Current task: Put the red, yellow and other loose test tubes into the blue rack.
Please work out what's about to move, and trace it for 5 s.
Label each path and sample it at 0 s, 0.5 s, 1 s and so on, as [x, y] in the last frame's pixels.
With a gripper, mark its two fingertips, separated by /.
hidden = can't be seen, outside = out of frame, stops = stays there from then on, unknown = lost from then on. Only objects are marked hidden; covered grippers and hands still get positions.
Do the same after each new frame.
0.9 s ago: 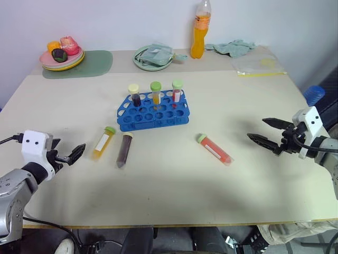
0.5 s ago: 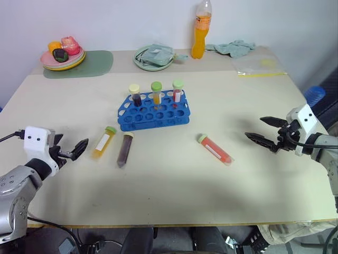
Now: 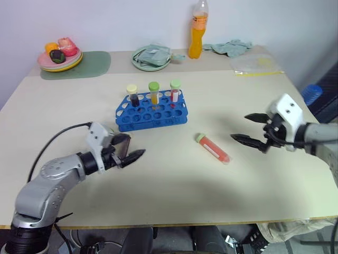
red test tube with green cap: [213, 149] [213, 149] [210, 144] [184, 99] [173, 95] [173, 98] [173, 100] [175, 106] [176, 106] [177, 106] [181, 106]
yellow test tube with green cap: [101, 143] [101, 143] [101, 143] [99, 143] [98, 143] [98, 143] [98, 143] [97, 140] [92, 124] [87, 108] [140, 101]
left gripper: [129, 135]/[146, 150] [161, 141]/[173, 163] [161, 146]/[173, 167] [144, 128]/[160, 142] [138, 122]/[156, 133] [135, 120]/[154, 131] [129, 119]/[149, 130] [105, 113]/[127, 121] [96, 106]/[113, 112] [87, 100]/[99, 103] [133, 93]/[147, 98]
right gripper: [230, 135]/[244, 117] [205, 145]/[220, 132] [203, 142]/[214, 134] [178, 95]/[189, 90] [167, 90]/[177, 87] [167, 93]/[177, 89] [167, 92]/[182, 86] [175, 85]/[198, 73] [177, 113]/[194, 96] [178, 141]/[190, 119] [177, 151]/[189, 130]

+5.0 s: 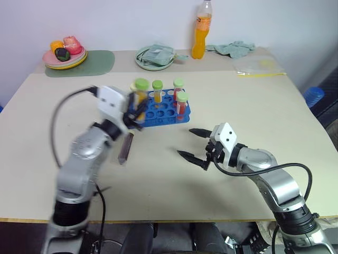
yellow test tube with green cap: [140, 101] [152, 102] [162, 99] [159, 105] [158, 108] stops
dark brown test tube with cream cap: [126, 147] hidden [124, 148] hidden hidden hidden hidden [124, 92] [133, 97] [139, 101] [137, 105]
left gripper: [133, 93]/[147, 98] [146, 92]/[159, 94] [156, 91]/[169, 94] [143, 86]/[163, 90] [120, 80]/[147, 84] [109, 137]/[130, 140] [94, 126]/[109, 128] [101, 98]/[113, 100] [127, 92]/[139, 93] [130, 95]/[142, 96] [113, 94]/[132, 96]

